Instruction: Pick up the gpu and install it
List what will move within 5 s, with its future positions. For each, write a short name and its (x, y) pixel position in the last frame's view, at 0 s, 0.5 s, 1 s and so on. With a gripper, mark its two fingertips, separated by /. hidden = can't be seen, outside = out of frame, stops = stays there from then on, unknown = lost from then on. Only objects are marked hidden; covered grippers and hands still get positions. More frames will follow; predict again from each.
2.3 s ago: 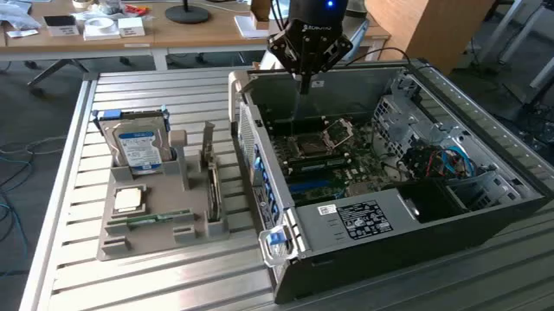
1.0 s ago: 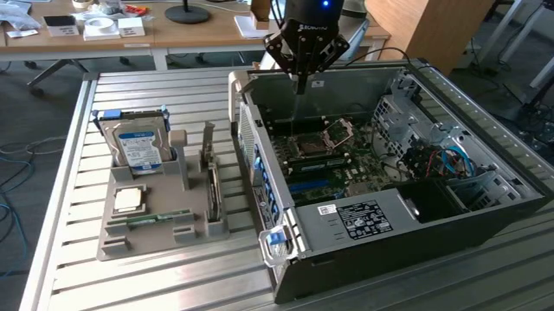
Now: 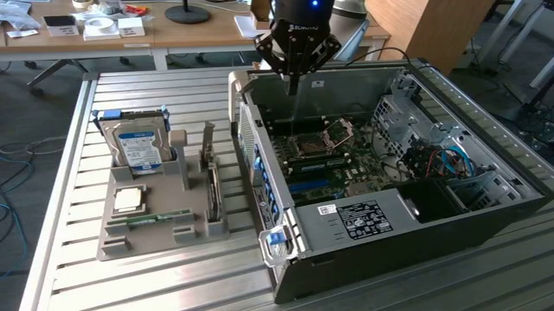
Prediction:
gripper: (290, 92)/(290, 92) (285, 92)/(285, 92) (280, 93)/(279, 93) (273, 93)/(272, 93) (264, 94)/(264, 94) (255, 95)/(255, 95) (246, 95)/(245, 95) (237, 96)/(236, 96) (228, 97)/(228, 97) (220, 98)/(220, 98) (214, 98)/(214, 98)

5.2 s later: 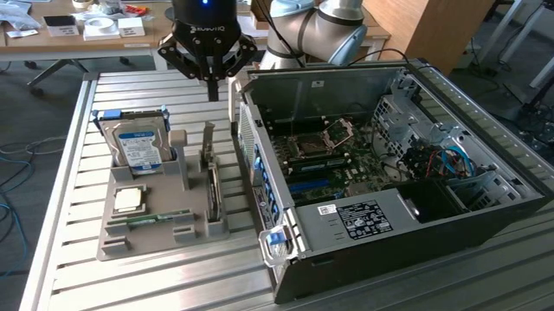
gripper: (214, 98)/(214, 98) (213, 99)/(212, 99) (213, 103)/(212, 103) (212, 109)/(212, 109) (212, 115)/(212, 115) (212, 120)/(212, 120) (212, 121)/(211, 121) stops

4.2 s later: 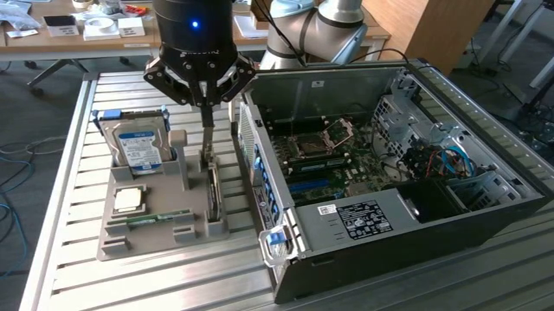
gripper: (209, 124)/(208, 124) (209, 124)/(208, 124) (209, 124)/(208, 124) (216, 123)/(201, 124) (220, 123)/(197, 124) (220, 126)/(197, 128) (220, 130)/(198, 132) (221, 135)/(198, 137) (221, 141)/(199, 143) (221, 145)/(200, 147) (221, 149)/(200, 151)

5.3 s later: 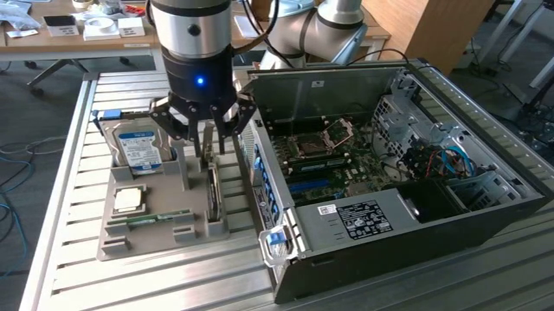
gripper: (222, 151)/(200, 153) (222, 155)/(201, 157) (222, 158)/(201, 161) (222, 162)/(202, 164) (222, 166)/(202, 168) (222, 169)/(203, 171) (223, 171)/(203, 173) (225, 172)/(206, 174) (225, 175)/(206, 177) stops

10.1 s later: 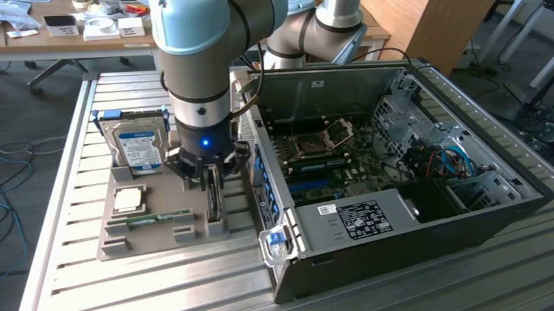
graphics card: (212, 182) (213, 182) (213, 182) (213, 182) (213, 182) (213, 182) (213, 182) (213, 180) (212, 175) (211, 168) (210, 162)
gripper: (222, 185)/(205, 187) (218, 185)/(209, 187) (218, 185)/(209, 187) (218, 185)/(209, 187) (218, 185)/(209, 187) (218, 185)/(209, 187) (218, 185)/(209, 187) (218, 184)/(209, 185) (218, 179)/(208, 180) (217, 171)/(207, 172) (216, 163)/(206, 164)

